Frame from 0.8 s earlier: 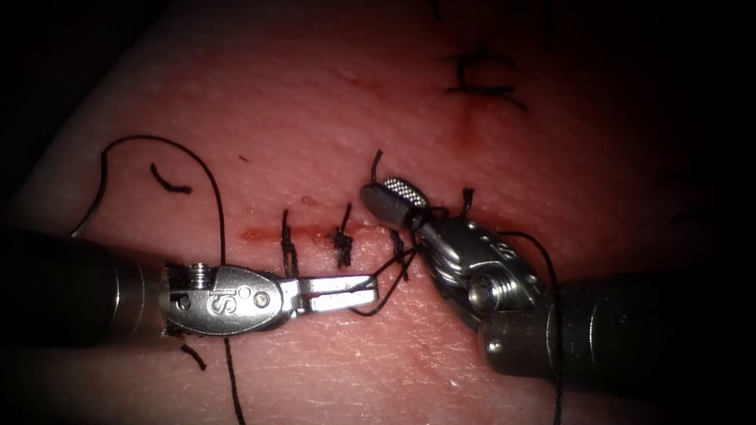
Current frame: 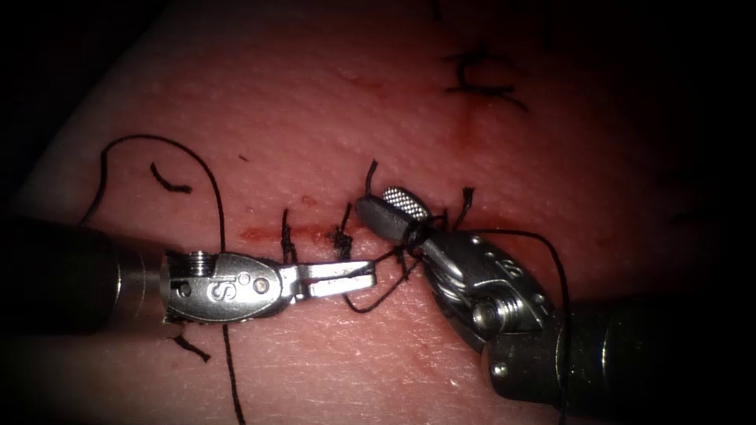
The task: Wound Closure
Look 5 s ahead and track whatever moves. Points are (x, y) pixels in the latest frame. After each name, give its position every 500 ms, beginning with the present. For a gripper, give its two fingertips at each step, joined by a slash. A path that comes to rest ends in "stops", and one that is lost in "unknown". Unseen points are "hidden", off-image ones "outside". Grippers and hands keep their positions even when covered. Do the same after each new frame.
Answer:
black suture thread: (439, 246) (437, 253) (446, 248) (444, 250) (442, 250) (440, 262) (447, 270) (457, 273) (465, 272) (472, 268) (478, 264)
short black thread scrap: (193, 348) (188, 338) (187, 336) (185, 340) (193, 352) (187, 358) (198, 371) (206, 373) (208, 368) stops
left gripper: (374, 267)/(376, 281) (356, 233)/(358, 247) (370, 214)/(371, 228) (360, 221)/(361, 236) (358, 248)/(360, 263) (357, 257)/(360, 272) (378, 272)/(382, 288) (412, 271)/(416, 287) (431, 269)/(434, 285) (440, 275)/(443, 290) (449, 281)/(451, 296)
right gripper: (359, 204)/(387, 191) (350, 228)/(382, 213) (341, 249)/(374, 231) (348, 253)/(383, 237) (356, 255)/(386, 237) (369, 254)/(396, 241) (385, 250)/(419, 237) (411, 260)/(457, 238) (426, 250)/(473, 227) (430, 219)/(473, 204) (435, 189)/(472, 181)

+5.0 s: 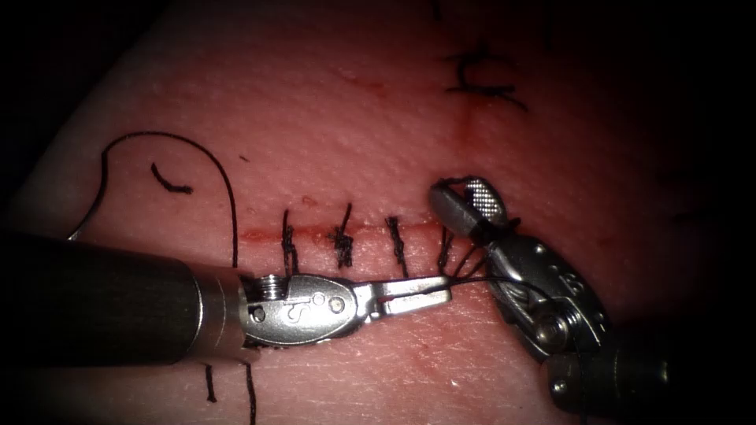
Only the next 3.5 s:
black suture thread: (478, 264) (478, 264) (483, 229) (486, 201) (484, 201) (482, 201) (477, 196) (477, 191)
left gripper: (449, 281)/(451, 296) (449, 281)/(451, 296) (446, 175)/(448, 190) (443, 91)/(445, 105) outside outside outside outside
right gripper: (435, 189)/(472, 181) (446, 179)/(457, 175) (441, 203)/(451, 198) (436, 227)/(445, 222) (429, 250)/(437, 243) (422, 273)/(429, 264) (397, 339)/(403, 329) (392, 339)/(398, 329)

